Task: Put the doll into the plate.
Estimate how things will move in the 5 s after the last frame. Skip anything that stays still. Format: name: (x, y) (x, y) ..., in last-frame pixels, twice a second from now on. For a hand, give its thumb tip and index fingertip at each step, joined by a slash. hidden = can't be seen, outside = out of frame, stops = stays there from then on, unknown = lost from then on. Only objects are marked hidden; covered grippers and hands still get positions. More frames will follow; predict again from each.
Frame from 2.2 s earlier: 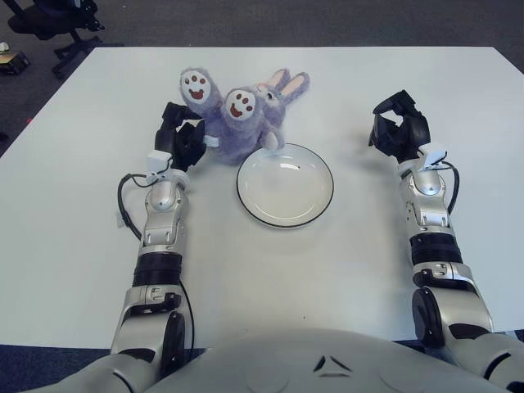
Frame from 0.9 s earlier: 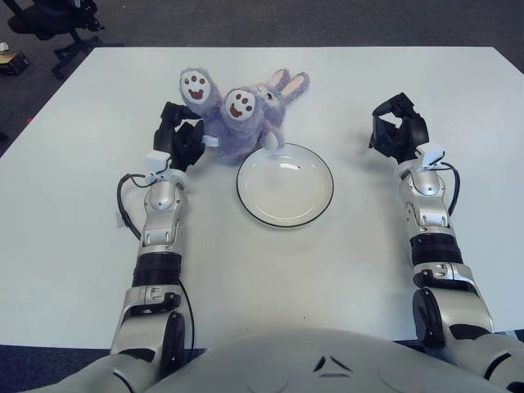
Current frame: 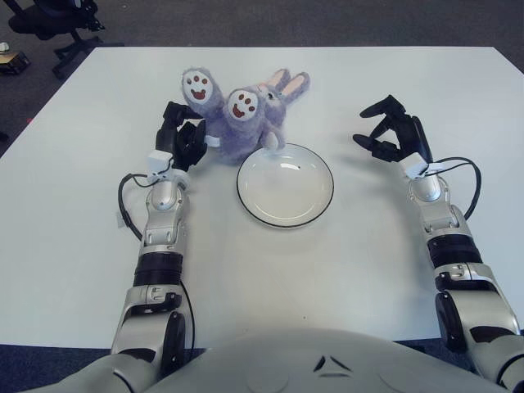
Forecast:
hand on the left: (204, 121)/(201, 116) (205, 121)/(202, 116) (206, 122)/(204, 116) (206, 123)/(205, 118) (208, 123)/(206, 118) (211, 122)/(209, 116) stops
hand on the right: (355, 137)/(361, 115) (345, 140)/(350, 95) (338, 132)/(338, 70) (325, 126)/(318, 59) (310, 121)/(300, 57) (305, 123)/(291, 63) (299, 125)/(281, 67) (292, 129)/(269, 76) (286, 128)/(260, 81) stops

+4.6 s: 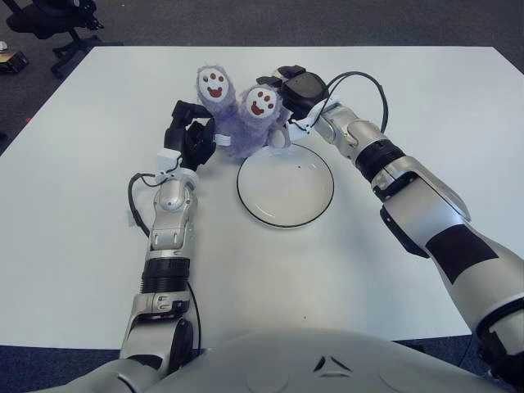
purple plush bunny: (251, 115) (252, 115) (253, 115) (253, 115) (253, 115) (253, 114) (253, 113) (254, 115) (261, 122) (297, 111) (303, 110)
white plate with dark rim: (285, 185) (285, 185) (285, 185) (285, 185) (285, 185) (285, 185) (285, 185) (287, 185) (294, 195) stops
hand on the right: (284, 127)/(257, 80) (283, 126)/(256, 80) (282, 125)/(255, 79) (281, 124)/(253, 79) (280, 124)/(251, 79) (279, 122)/(253, 87) (278, 122)/(257, 91) (280, 122)/(259, 90) (289, 118)/(271, 95) (314, 110)/(302, 89) (319, 107)/(307, 86)

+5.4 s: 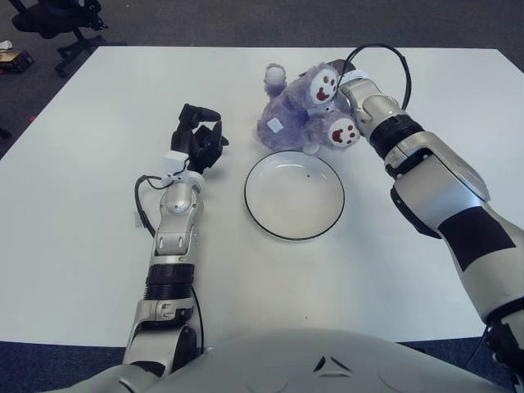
purple plush bunny: (307, 109) (309, 106) (311, 106) (305, 108) (300, 111) (292, 104) (293, 103) (300, 110) stops
hand on the right: (323, 105)/(311, 84) (327, 102)/(316, 82) (328, 100)/(318, 80) (319, 97)/(318, 80) (311, 94)/(318, 80) (309, 88)/(320, 75) (313, 74)/(324, 58) (317, 63)/(324, 42) (318, 75)/(320, 44) (322, 95)/(315, 57) (329, 112)/(312, 73)

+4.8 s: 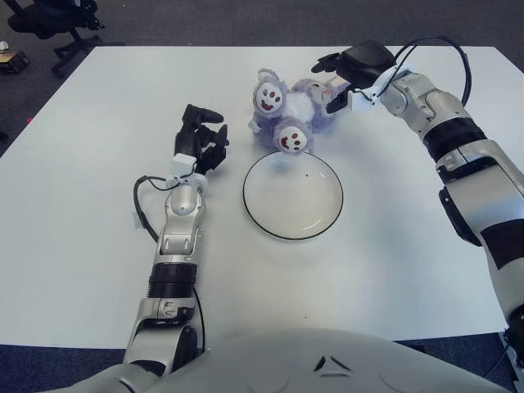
hand on the right: (328, 110)/(313, 70) (331, 116)/(311, 77) (329, 122)/(306, 81) (326, 124)/(301, 81) (320, 121)/(296, 78) (314, 116)/(291, 72) (311, 120)/(289, 76) (311, 134)/(291, 89) (313, 134)/(292, 91) (313, 134)/(294, 91) (314, 132)/(300, 93)

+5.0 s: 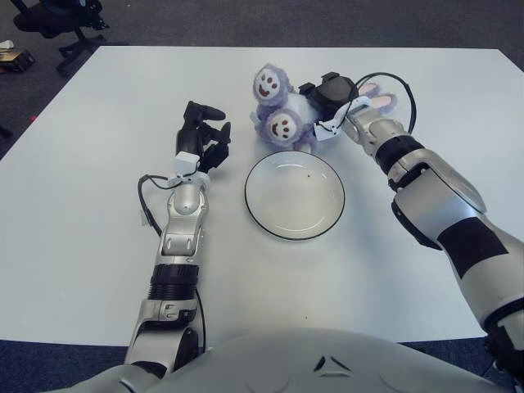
purple plush bunny: (304, 110) (309, 115) (315, 114) (320, 108) (322, 96) (324, 84) (328, 83) (332, 85) (346, 103) (358, 120) (364, 131)
hand on the right: (314, 132)/(300, 93) (319, 133)/(305, 95) (325, 130)/(310, 93) (335, 126)/(321, 91) (340, 114)/(326, 80) (343, 99)/(329, 67) (346, 99)/(331, 68) (348, 103)/(331, 71) (346, 114)/(323, 80) (343, 125)/(317, 90) (342, 132)/(317, 97)

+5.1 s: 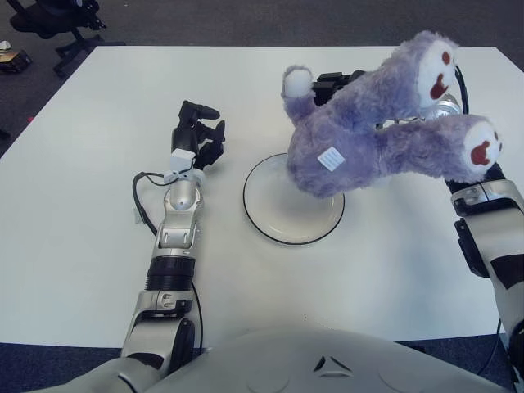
purple plush bunny: (365, 133) (366, 144) (367, 147) (361, 150) (344, 161) (302, 194) (295, 187) stops
hand on the right: (342, 133)/(317, 98) (342, 143)/(316, 108) (343, 146)/(315, 111) (344, 150)/(313, 117) (345, 162)/(306, 127) (351, 176)/(296, 139) (352, 178)/(295, 140) (353, 179)/(295, 140) (353, 176)/(297, 136) (351, 156)/(306, 111) (351, 126)/(324, 75)

